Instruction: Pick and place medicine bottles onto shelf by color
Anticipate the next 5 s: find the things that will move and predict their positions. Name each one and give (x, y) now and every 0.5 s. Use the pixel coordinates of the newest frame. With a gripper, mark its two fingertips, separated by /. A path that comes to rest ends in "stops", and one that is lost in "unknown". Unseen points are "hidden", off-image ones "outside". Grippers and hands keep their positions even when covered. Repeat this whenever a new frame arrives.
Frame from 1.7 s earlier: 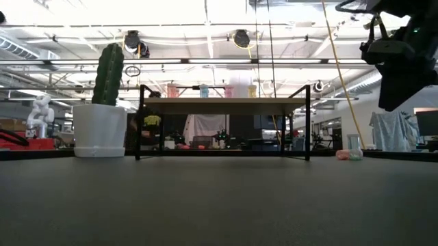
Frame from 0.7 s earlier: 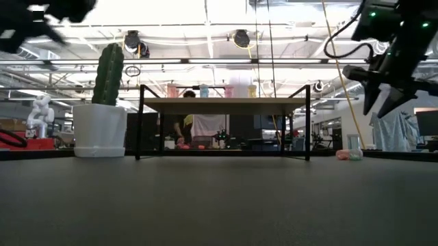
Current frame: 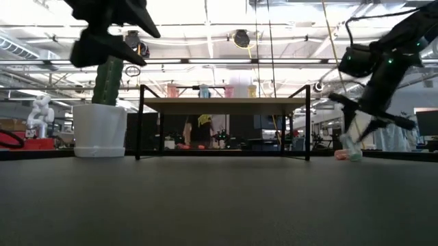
orange-pink medicine bottle: (344, 154) (349, 155) (348, 144) (340, 115) (332, 87) (302, 37) (263, 8) (255, 2) (253, 2) stops
green medicine bottle: (351, 148) (358, 153) (361, 156) stops
left gripper: (146, 65)/(160, 37) (159, 77)/(170, 55) (172, 72)/(180, 56) (187, 41)/(191, 30) (201, 10)/(202, 5) outside outside outside outside outside outside
right gripper: (345, 135)/(357, 143) (348, 146)/(361, 150) (346, 141)/(358, 142) (334, 111)/(344, 114) (322, 81)/(330, 85) (293, 25)/(298, 29) (255, 0)/(261, 0) outside outside outside outside

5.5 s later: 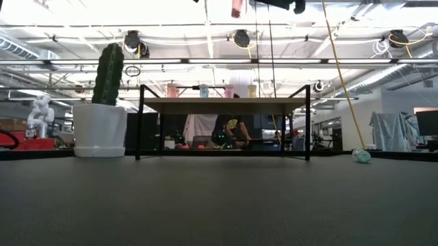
orange-pink medicine bottle: (237, 6) (188, 30) (175, 66) (171, 79) (169, 86) stops
left gripper: outside (194, 24)/(202, 21) (180, 59)/(185, 56) (176, 72)/(181, 70) (175, 80)/(180, 78) (174, 83)/(180, 81) (166, 68)/(177, 62) (134, 50)/(150, 28) (83, 57)/(106, 20) (86, 81)/(109, 47) (115, 94)/(134, 64)
right gripper: (246, 0)/(252, 0) (249, 0)/(255, 8) (249, 0)/(256, 9) (248, 0)/(257, 11) (247, 1)/(258, 14) (247, 1)/(259, 14) (247, 1)/(259, 14) (247, 2)/(259, 17) (276, 28)/(292, 44) (363, 100)/(389, 103) (363, 158)/(391, 162)

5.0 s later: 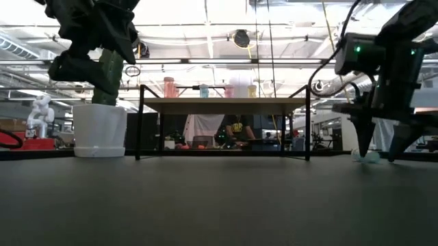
green medicine bottle: (365, 156) (369, 156) (370, 156) (367, 156) (337, 103) (308, 50) (290, 18) hidden hidden (253, 1) (245, 5)
left gripper: (115, 94)/(134, 64) (117, 99)/(131, 72) (118, 103)/(128, 78) (118, 105)/(125, 80) (148, 65)/(154, 49) (179, 24)/(182, 18) (197, 0)/(200, 0) outside outside outside outside
right gripper: (363, 158)/(391, 162) (370, 150)/(394, 152) (371, 148)/(391, 149) (363, 157)/(381, 157) (333, 106)/(346, 108) (304, 54)/(312, 59) (278, 15)/(282, 20) (260, 0)/(264, 1) (257, 1)/(261, 4) (254, 2)/(258, 8) (255, 16)/(262, 26)

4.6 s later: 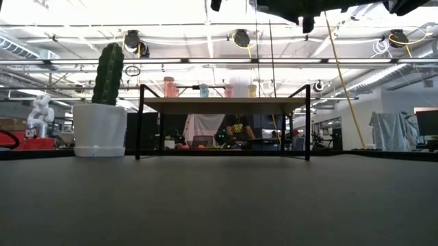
green medicine bottle: (253, 1) (244, 5) (235, 10) (204, 38) (202, 72) (205, 84) (201, 87) stops
left gripper: outside outside (237, 1)/(240, 0) (207, 29)/(213, 25) (205, 63)/(210, 59) (209, 75)/(214, 72) (204, 81)/(209, 78) (203, 81)/(210, 77) (205, 70)/(213, 63) (203, 20)/(208, 12) (149, 14)/(159, 0)
right gripper: (253, 2)/(257, 9) (255, 20)/(263, 30) (257, 38)/(270, 51) (258, 45)/(270, 58) (259, 47)/(271, 60) (258, 49)/(271, 61) (259, 51)/(272, 64) (259, 51)/(272, 64) (259, 51)/(272, 64) (254, 33)/(263, 57) (261, 26)/(266, 54)

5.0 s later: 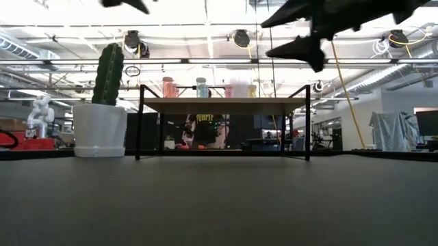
purple medicine bottle: hidden hidden hidden hidden hidden hidden hidden hidden hidden (249, 33) (247, 44)
left gripper: (149, 14)/(159, 0) (30, 21)/(48, 5) outside outside outside outside outside outside outside (247, 29)/(254, 24) (247, 38)/(253, 34)
right gripper: (261, 26)/(266, 54) (258, 40)/(269, 75) (248, 42)/(263, 78) (243, 44)/(259, 81) (245, 46)/(261, 83) (245, 47)/(261, 85) (258, 43)/(272, 79) (290, 33)/(299, 63) (321, 23)/(326, 48) (321, 35)/(330, 56) (311, 42)/(322, 60)

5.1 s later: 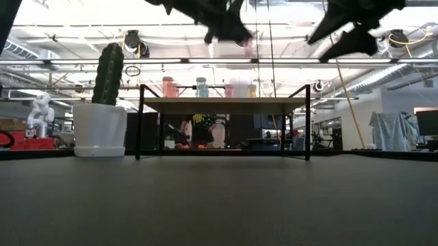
purple medicine bottle: (247, 46) hidden hidden hidden hidden hidden hidden hidden (268, 1) stops
left gripper: (246, 40)/(253, 36) outside outside outside outside outside (255, 0)/(259, 0) (258, 0)/(262, 0) stops
right gripper: (308, 43)/(320, 60) (275, 0)/(282, 0) outside outside outside outside (267, 0)/(272, 1) (267, 0)/(271, 3) (268, 0)/(272, 7) (270, 0)/(272, 10) (272, 1)/(272, 12)

